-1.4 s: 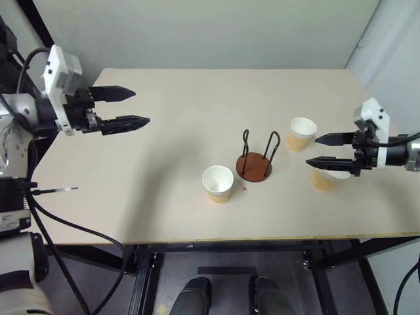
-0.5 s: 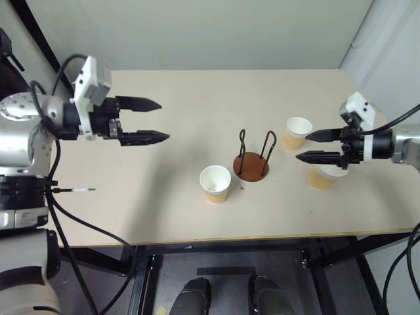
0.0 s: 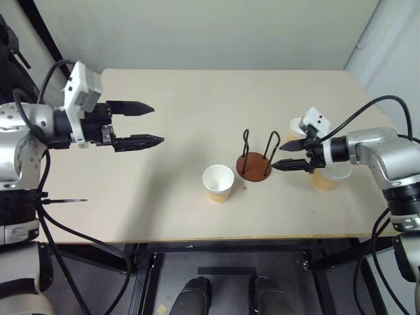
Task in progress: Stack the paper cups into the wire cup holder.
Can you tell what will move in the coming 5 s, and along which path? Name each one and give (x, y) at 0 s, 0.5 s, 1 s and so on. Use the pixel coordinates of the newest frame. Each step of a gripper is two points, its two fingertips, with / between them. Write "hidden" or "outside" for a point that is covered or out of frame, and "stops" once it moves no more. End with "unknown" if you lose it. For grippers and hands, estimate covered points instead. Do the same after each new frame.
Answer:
wire cup holder with brown base: (256, 158) (260, 163) (264, 168) (268, 176) (271, 180) stops
white and tan paper cup: (301, 134) (301, 134) (301, 134) (301, 134) (301, 134) (298, 133) (301, 134) (301, 134) (301, 129) (302, 124) (291, 142)
left gripper: (155, 110)/(165, 139) (158, 117)/(167, 146) (161, 124)/(169, 153) (170, 131)/(174, 160) (173, 132)/(177, 162) (176, 132)/(178, 163) (175, 123)/(179, 154) (165, 115)/(171, 147) (167, 112)/(172, 145) (168, 110)/(172, 143) (170, 110)/(174, 142)
right gripper: (279, 148)/(271, 165) (279, 154)/(274, 165) (279, 159)/(276, 165) (286, 167)/(285, 175) (302, 170)/(299, 188) (318, 149)/(314, 178) (299, 119)/(294, 145) (303, 135)/(296, 152) (305, 131)/(300, 144) (308, 127)/(304, 137) (295, 139)/(295, 153)

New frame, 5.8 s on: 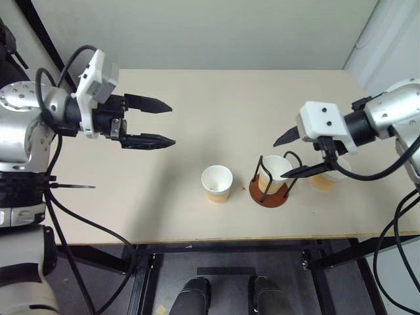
white and tan paper cup: (330, 173) (332, 173) (331, 172) (319, 156) (297, 129) (290, 137) (289, 151) (286, 162) (281, 169) stops
left gripper: (173, 110)/(176, 142) (179, 109)/(181, 141) (180, 108)/(183, 140) (180, 108)/(182, 140) (180, 109)/(183, 140) (181, 108)/(182, 141) (181, 107)/(180, 142) (180, 107)/(180, 142) (179, 129)/(175, 164) (186, 164)/(175, 199) (204, 171)/(190, 203)
right gripper: (273, 146)/(280, 177) (323, 158)/(325, 185) (329, 170)/(330, 189) (320, 158)/(318, 172) (303, 134)/(299, 145) (297, 143)/(294, 153) (296, 157)/(294, 166) (287, 161)/(291, 176) (270, 137)/(278, 170) (264, 112)/(266, 152) (270, 117)/(269, 156)

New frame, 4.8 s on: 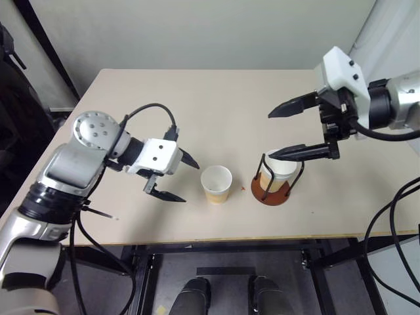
wire cup holder with brown base: (274, 179) (275, 180) (276, 180) (278, 180) (281, 180) (286, 181) (291, 184) (295, 186) stops
white and tan paper cup: (277, 172) (279, 173) (279, 173) (281, 173) (285, 173) (289, 175) (295, 178) (298, 180) stops
white and tan paper cup: (279, 169) (281, 169) (281, 169) (283, 169) (287, 170) (291, 172) (297, 174) (301, 176) stops
white and tan paper cup: (217, 184) (218, 184) (218, 182) (218, 169) (234, 132) (281, 105) (299, 125) (309, 137) (309, 149) (308, 161) (305, 172)
left gripper: (199, 168)/(186, 201) (212, 176)/(196, 206) (216, 178)/(204, 202) (216, 171)/(218, 185) (232, 136)/(236, 149) (277, 111)/(282, 126) (295, 130)/(298, 145) (303, 140)/(305, 156) (303, 151)/(303, 166) (314, 154)/(303, 173) (292, 112)/(282, 140)
right gripper: (268, 117)/(268, 156) (274, 117)/(271, 156) (277, 118)/(275, 156) (283, 118)/(280, 155) (306, 124)/(300, 158) (336, 136)/(327, 167) (354, 122)/(340, 159) (383, 95)/(365, 139) (387, 104)/(366, 147) (383, 111)/(361, 153) (375, 107)/(355, 146)

